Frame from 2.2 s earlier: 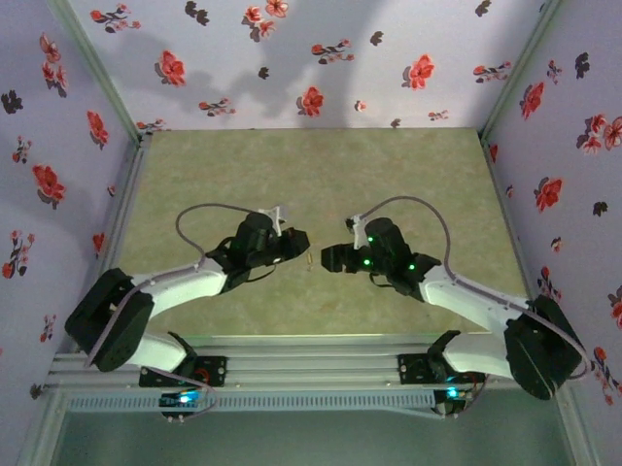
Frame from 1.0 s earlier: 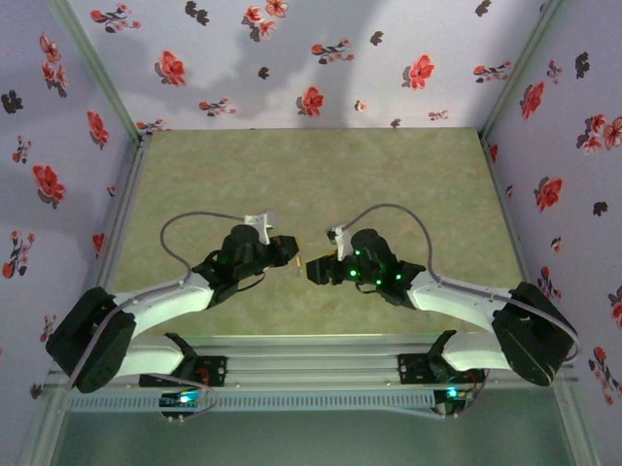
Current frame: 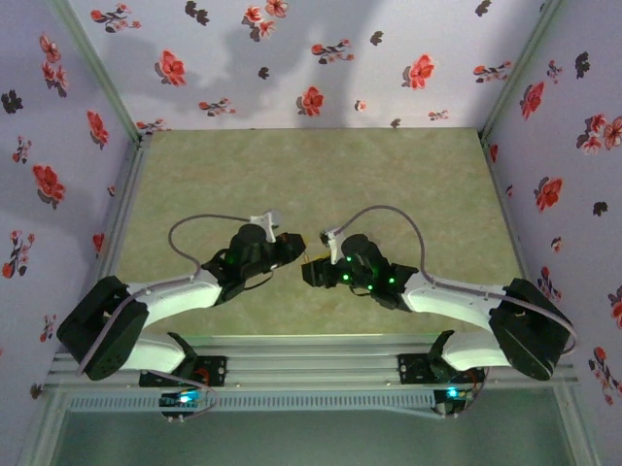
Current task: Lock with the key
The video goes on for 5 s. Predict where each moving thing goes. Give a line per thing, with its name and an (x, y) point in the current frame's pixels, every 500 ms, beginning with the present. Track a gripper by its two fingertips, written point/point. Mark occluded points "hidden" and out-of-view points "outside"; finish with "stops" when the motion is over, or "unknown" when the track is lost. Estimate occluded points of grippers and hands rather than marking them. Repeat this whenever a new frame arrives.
brass padlock: (306, 256) (310, 256) (311, 256) (311, 257) (309, 257) (304, 259) (301, 263) (298, 265) stops
robot's left gripper: (306, 240)/(307, 240) (311, 239)/(312, 239) (313, 242)/(313, 241) (313, 242)/(314, 242) (312, 241)/(312, 241) (304, 242)/(305, 242) (299, 245)/(300, 245) (294, 247)/(294, 247) (293, 247)/(293, 247) (280, 244)/(284, 243) (278, 255)/(285, 253)
robot's right gripper: (302, 267)/(314, 261) (307, 264)/(316, 260) (309, 263)/(316, 260) (309, 262)/(315, 260) (310, 261)/(312, 260) (305, 263)/(306, 262) (302, 266)/(302, 265) stops

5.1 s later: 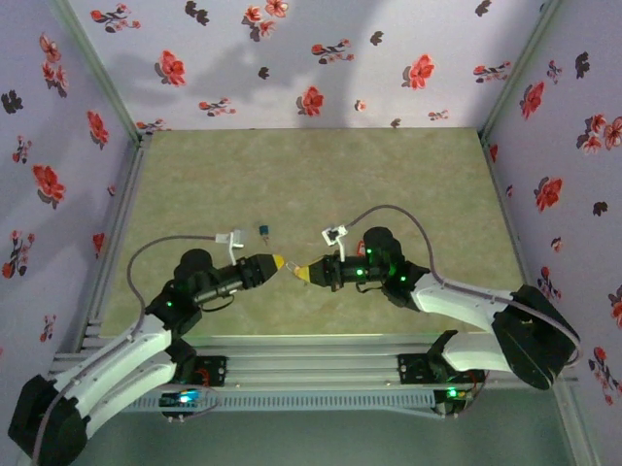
brass padlock: (295, 270) (289, 281) (288, 285) (288, 289) (288, 292) (288, 292) (288, 292) (288, 292) (288, 292) (288, 293) (292, 295)
silver keys on ring: (305, 282) (300, 291) (300, 295) (299, 298) (298, 301) (298, 301) (298, 301) (299, 301) (299, 301) stops
robot's left gripper: (276, 262)/(283, 259) (276, 281)/(282, 282) (275, 284)/(282, 285) (278, 284)/(282, 284) (279, 285)/(281, 286) (279, 285)/(281, 286) (279, 285)/(281, 286) (279, 286)/(280, 286) (280, 285)/(280, 285) (281, 286)/(282, 286) (287, 291)/(287, 291)
robot's right gripper: (301, 271)/(302, 271) (296, 281)/(296, 281) (292, 287)/(292, 287) (292, 291)/(292, 290) stops

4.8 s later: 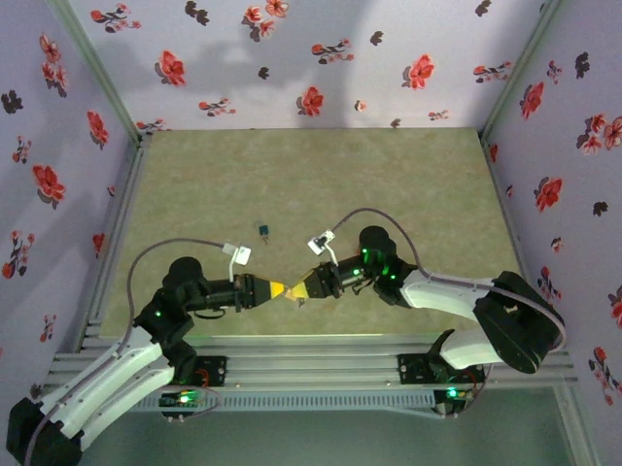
brass padlock: (290, 294) (295, 296) (295, 294) (295, 292) (293, 290) (293, 286) (298, 275) (306, 259) (315, 250) (321, 243) (322, 243)
silver keys on ring: (301, 302) (306, 304) (306, 302) (306, 299) (304, 296) (305, 291) (311, 281) (320, 266) (328, 256) (333, 249) (333, 249)
robot's left gripper: (283, 288)/(284, 288) (291, 291)/(291, 291) (290, 287)/(290, 287) (290, 284)/(290, 284) (285, 282)/(285, 282) (284, 281)/(284, 281) (290, 271)/(290, 271) (299, 256)/(299, 256) (312, 240)/(312, 240) (314, 238)/(314, 238) (318, 240)/(318, 239)
robot's right gripper: (294, 292)/(294, 292) (298, 294)/(298, 294) (299, 292)/(298, 292) (297, 291)/(297, 289) (299, 288)/(300, 282) (305, 266)/(313, 258) (336, 238)/(353, 240) (345, 236)/(363, 241) (345, 236)/(360, 240) (341, 240)/(353, 245) (335, 240)/(342, 243)

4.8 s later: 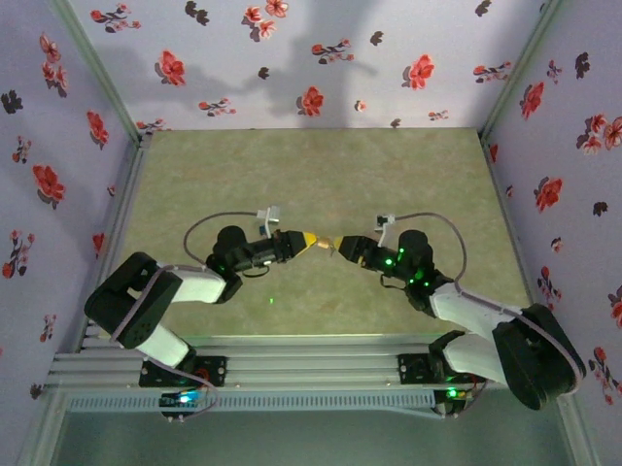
robot's right gripper: (337, 241)/(346, 244) (335, 240)/(340, 242) (333, 243)/(337, 244) stops

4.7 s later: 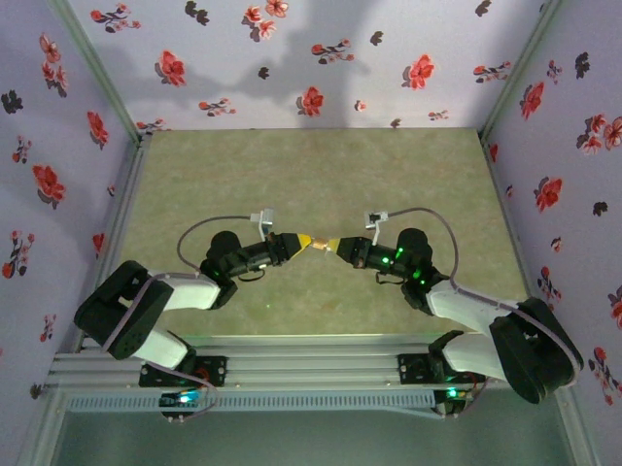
brass padlock: (317, 244) (316, 242) (315, 241) (314, 240) (315, 242) (316, 242) (314, 241) (311, 242) (306, 239) (301, 235) (304, 245)
silver keys on ring: (328, 249) (327, 247) (326, 245) (326, 244) (326, 246) (326, 248) (325, 248) (324, 249) (325, 248) (335, 244) (350, 238)
robot's left gripper: (310, 238)/(310, 238) (306, 235)/(306, 235) (306, 235)/(306, 235) (308, 236)/(308, 236) (309, 238)/(309, 238) (310, 238)/(310, 238) (309, 237)/(309, 237) (305, 239)/(305, 239) (299, 235)/(299, 235) (294, 231)/(294, 231) (299, 242)/(299, 241)
robot's right gripper: (331, 243)/(331, 243) (332, 243)/(334, 244) (331, 243)/(335, 244) (329, 243)/(333, 243) (327, 245)/(330, 245) (328, 245)/(329, 246) (329, 245)/(329, 245) (328, 246)/(328, 246) (328, 245)/(328, 245) (339, 239)/(339, 239) (355, 235)/(355, 235)

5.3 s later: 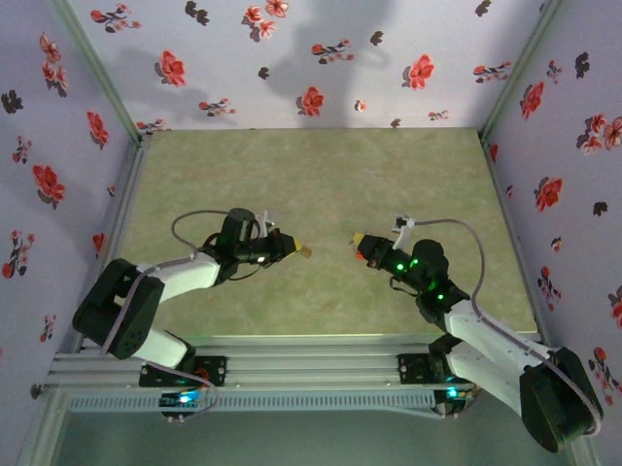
brass padlock: (303, 250) (302, 251) (309, 249) (315, 247) (318, 244) stops
robot's left gripper: (299, 246)/(299, 246) (299, 245)/(300, 245) (306, 245)/(307, 245) (314, 240)/(314, 240) (316, 238)/(316, 238) (318, 237)/(318, 237) (319, 236)/(320, 236) stops

